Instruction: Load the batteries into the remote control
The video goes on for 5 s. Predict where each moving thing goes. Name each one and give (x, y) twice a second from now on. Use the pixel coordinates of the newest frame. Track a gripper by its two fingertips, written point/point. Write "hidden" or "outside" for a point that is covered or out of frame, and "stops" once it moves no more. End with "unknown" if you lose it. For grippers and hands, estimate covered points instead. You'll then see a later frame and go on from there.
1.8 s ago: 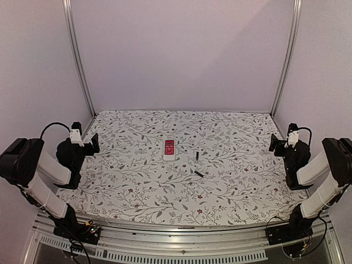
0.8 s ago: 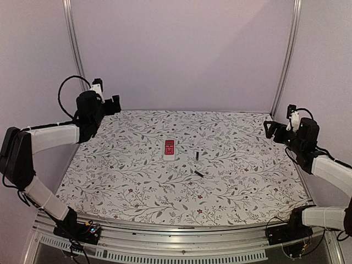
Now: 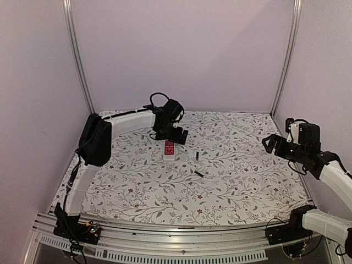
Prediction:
white and red remote control: (169, 150) (168, 150) (166, 151) (167, 151) (167, 152) (167, 152) (165, 153) (169, 126) (172, 71) (171, 73) (168, 68)
robot's left gripper: (166, 138)/(184, 142) (160, 146)/(175, 147) (161, 146)/(170, 146) (159, 145)/(171, 147) (160, 148)/(176, 152) (161, 149)/(174, 154) (162, 151)/(170, 154) (160, 145)/(170, 148) (169, 70)/(178, 71) (172, 74)/(177, 74) (168, 69)/(171, 67)
robot's right gripper: (263, 141)/(279, 147) (264, 142)/(280, 148) (264, 142)/(279, 148) (264, 142)/(279, 148) (263, 142)/(279, 148) (263, 141)/(279, 147) (262, 141)/(278, 147) (259, 140)/(274, 146) (235, 99)/(244, 80) (167, 113)/(183, 83) (164, 89)/(179, 75)

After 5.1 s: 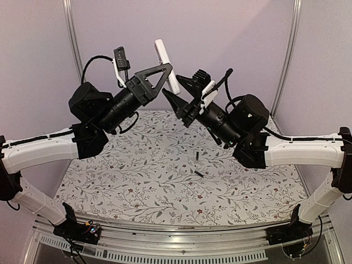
white and red remote control: (167, 67) (164, 67) (167, 75) (170, 84) (170, 94) (169, 102) (168, 101) (168, 101) (167, 100) stops
white battery cover: (177, 85) (178, 82) hidden hidden hidden (182, 107) (181, 107) (181, 106) stops
robot's left gripper: (167, 69)/(170, 66) (164, 71)/(168, 67) (163, 84)/(174, 77) (152, 83)/(160, 73) (154, 96)/(160, 82) (159, 106)/(162, 95) (162, 102)/(162, 99) (161, 104)/(161, 102) (152, 101)/(153, 98) (149, 92)/(150, 91) (150, 91)/(150, 89)
robot's right gripper: (165, 88)/(177, 76) (171, 84)/(176, 80) (179, 83)/(183, 80) (182, 95)/(185, 91) (183, 106)/(184, 102) (181, 108)/(182, 105) (179, 113)/(180, 109) (178, 118)/(181, 104) (177, 120)/(189, 91) (181, 107)/(195, 86) (178, 103)/(189, 102)

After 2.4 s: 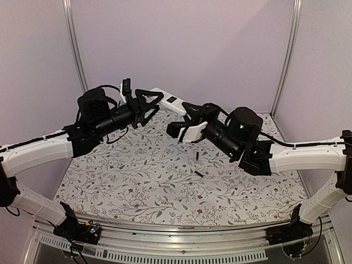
white and red remote control: (169, 102) (169, 101) (168, 101) (167, 100) (166, 100) (165, 99) (165, 99) (164, 98) (163, 98) stops
white battery cover: (182, 107) (181, 107) (181, 106) (180, 106) (179, 105) (179, 105) (178, 104) (177, 104) stops
robot's left gripper: (158, 107)/(162, 95) (162, 103)/(163, 98) (161, 105)/(162, 102) (154, 103)/(155, 101) (149, 94)/(150, 93) (149, 92)/(150, 91) (151, 88)/(151, 87) (151, 87)/(151, 86) (151, 88)/(151, 86) (151, 87)/(151, 85) (152, 84)/(152, 83)
robot's right gripper: (182, 108)/(183, 104) (180, 112)/(180, 108) (178, 117)/(180, 108) (177, 122)/(186, 95) (181, 102)/(196, 78) (181, 107)/(192, 105) (170, 95)/(178, 97) (169, 95)/(173, 96) (171, 95)/(174, 96) (173, 96)/(177, 97) (169, 96)/(175, 97)

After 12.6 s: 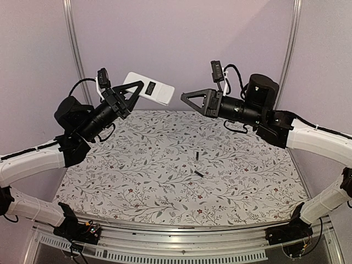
white and red remote control: (149, 89) (149, 88) (149, 88) (151, 92) (151, 92) (133, 91) (125, 106) (125, 115) (126, 125) (127, 131) (127, 134)
white battery cover: (166, 94) (165, 94) (165, 94) (169, 97) (171, 96) (202, 85) hidden hidden hidden hidden hidden
robot's left gripper: (142, 85)/(142, 83) (141, 84)/(141, 83) (142, 85)/(142, 83) (146, 89)/(146, 87) (146, 90)/(147, 88) (129, 88)/(129, 87) (119, 107)/(119, 106) (118, 124)/(119, 123) (120, 127)/(120, 126) (123, 129)/(124, 128) (124, 129)/(124, 128)
robot's right gripper: (183, 96)/(185, 97) (172, 94)/(174, 96) (171, 94)/(172, 96) (169, 95)/(171, 96) (170, 96)/(170, 97) (194, 82)/(195, 82) (228, 145)/(228, 145) (234, 170)/(236, 168) (221, 170)/(235, 163) (179, 120)/(196, 100) (142, 152)/(156, 124)

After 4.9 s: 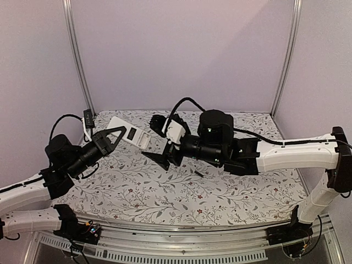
white and red remote control: (129, 133) (118, 136) (120, 140) (121, 144) (123, 147) (122, 146) (121, 145) (122, 145) (123, 143) (125, 141) (126, 136)
small black battery: (199, 174) (199, 174) (199, 174) (199, 174) (199, 174) (203, 174) (211, 177) (217, 174) (210, 159) (202, 144) (196, 130)
robot's left gripper: (124, 129)/(125, 129) (113, 133)/(114, 133) (113, 144)/(114, 144) (116, 145)/(117, 145) (118, 145)/(120, 144) (117, 143)/(118, 143) (117, 142)/(118, 142) (118, 143)/(119, 143) (119, 144)/(120, 144) (120, 139)/(122, 139) (121, 131)/(122, 131)
robot's right gripper: (144, 151)/(157, 122) (172, 125)/(187, 118) (186, 168)/(200, 162) (191, 173)/(199, 168) (193, 175)/(199, 172) (196, 174)/(198, 173) (215, 174)/(216, 174) (220, 179)/(223, 179) (221, 181)/(222, 180) (203, 146)/(203, 145) (193, 125)/(194, 124)

